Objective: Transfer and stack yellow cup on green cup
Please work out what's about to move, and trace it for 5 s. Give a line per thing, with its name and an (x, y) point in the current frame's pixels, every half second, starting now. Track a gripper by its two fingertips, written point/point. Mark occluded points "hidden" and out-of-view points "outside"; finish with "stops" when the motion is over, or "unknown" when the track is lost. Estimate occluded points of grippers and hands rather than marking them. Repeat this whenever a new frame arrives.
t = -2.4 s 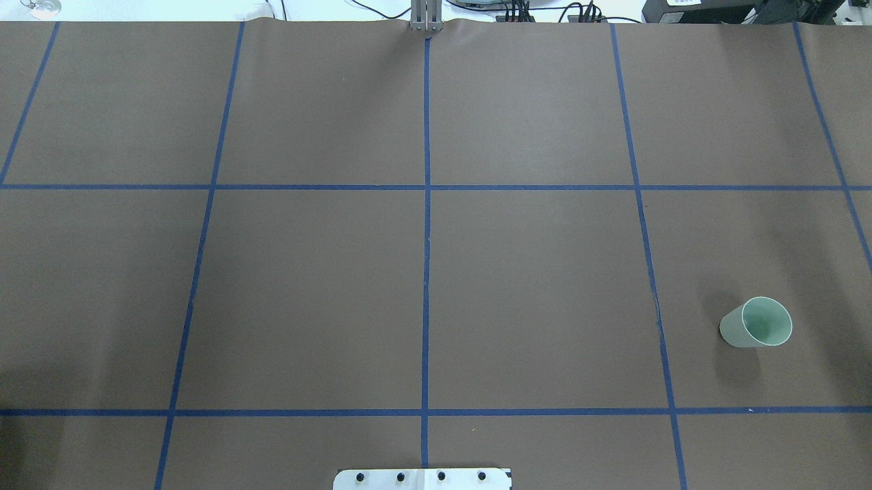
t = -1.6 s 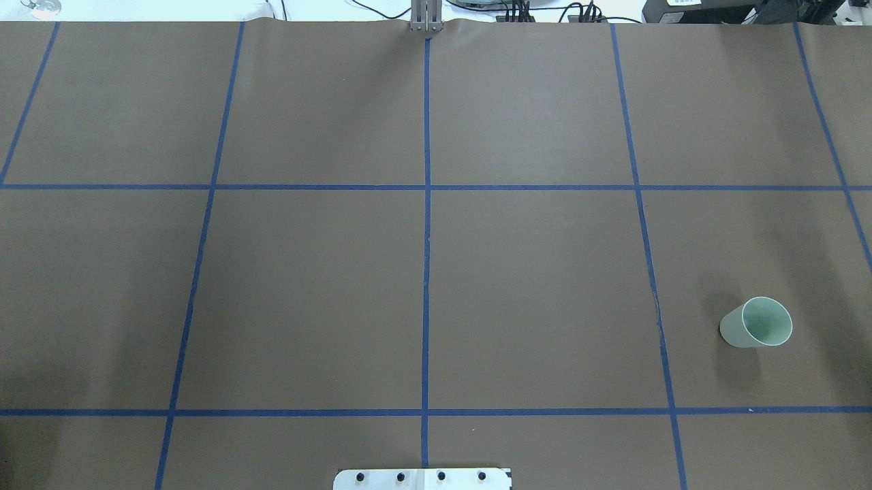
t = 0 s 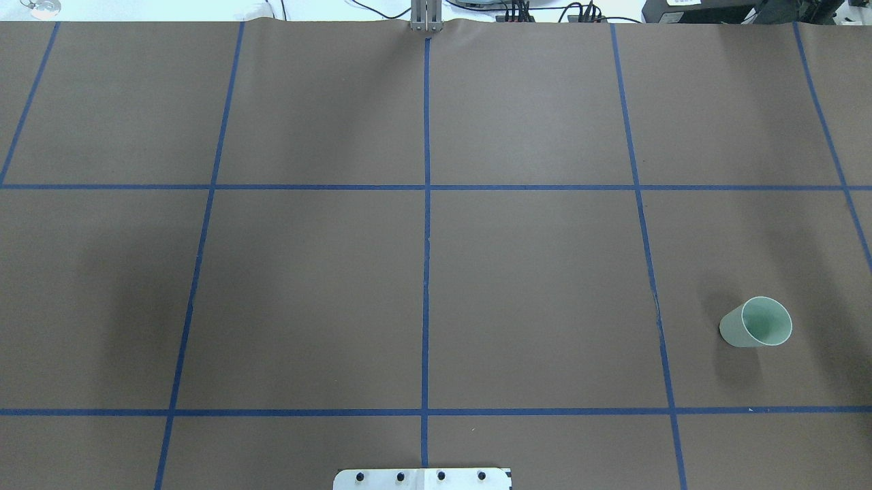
yellow cup: hidden (12, 37) (114, 59) (230, 110) (304, 156) (362, 196) (417, 235) (429, 247) (437, 252) stops
robot's left gripper: outside outside (108, 61)/(153, 66) (232, 104)/(271, 114) (304, 157)/(334, 175) (364, 201)/(390, 222) (418, 228)/(445, 250) (428, 240)/(455, 262) (435, 247)/(462, 270) (443, 243)/(469, 271) (442, 242)/(468, 270)
robot's right gripper: outside outside (820, 167)/(866, 160) (729, 164)/(771, 155) (604, 181)/(650, 177) (508, 193)/(558, 194) (447, 216)/(497, 222) (443, 220)/(491, 227) (443, 225)/(488, 232) (438, 237)/(482, 243) (440, 244)/(479, 248)

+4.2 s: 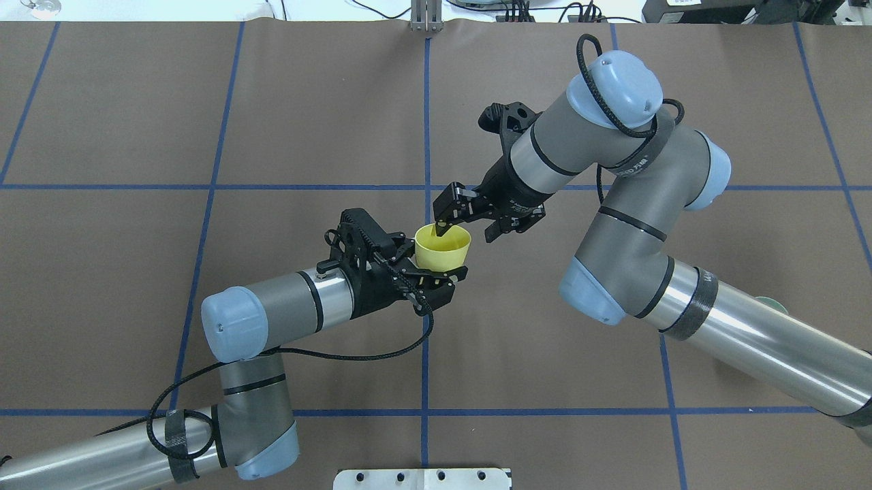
yellow cup: (441, 253) (444, 253) (443, 252) (443, 252) (443, 252) (444, 252) (445, 253) (463, 234) (517, 173) (609, 182) (710, 209)
robot's left gripper: (440, 244)/(467, 271) (442, 243)/(468, 271) (442, 242)/(468, 270) (442, 242)/(468, 270) (442, 242)/(468, 270) (442, 242)/(468, 270) (438, 238)/(470, 273) (435, 233)/(470, 270) (423, 225)/(458, 261) (369, 194)/(410, 227) (293, 155)/(337, 185)
robot's right gripper: (440, 231)/(485, 237) (438, 240)/(481, 245) (445, 249)/(473, 253) (451, 253)/(472, 256) (457, 254)/(471, 255) (462, 254)/(466, 254) (462, 253)/(466, 253) (480, 233)/(483, 234) (539, 171)/(541, 172) (610, 142)/(612, 142) (724, 195)/(727, 195)

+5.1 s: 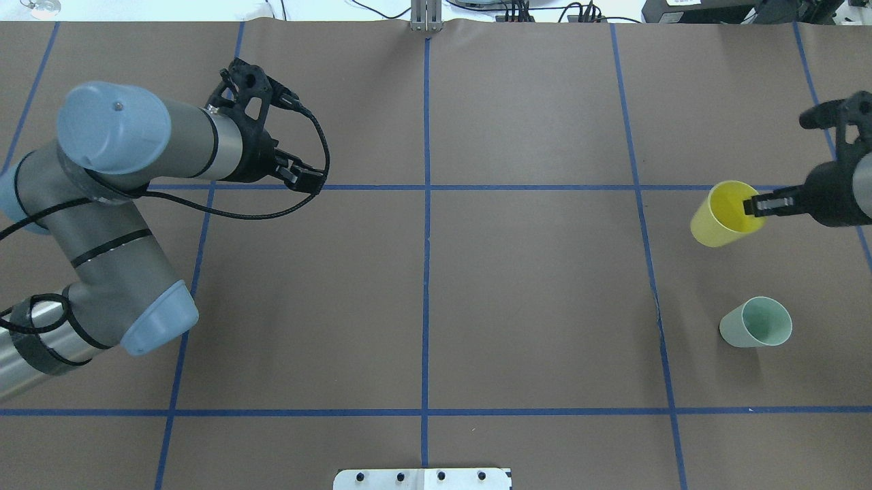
yellow cup: (726, 214) (796, 270) (790, 293) (782, 301) (774, 309) (766, 316) stops
robot's left gripper: (281, 150)/(325, 179) (252, 143)/(296, 171) (249, 145)/(293, 173) (249, 145)/(292, 173) (247, 143)/(290, 171) (245, 142)/(289, 170) (206, 120)/(250, 147) outside/(31, 84) outside outside outside
robot's right gripper: (745, 208)/(747, 207) (821, 266)/(824, 265) (812, 285)/(814, 284) (807, 294)/(810, 293) (803, 297)/(805, 297) (797, 301)/(804, 299) (764, 303)/(814, 287) (751, 255)/(803, 243) (817, 174)/(868, 171) outside outside

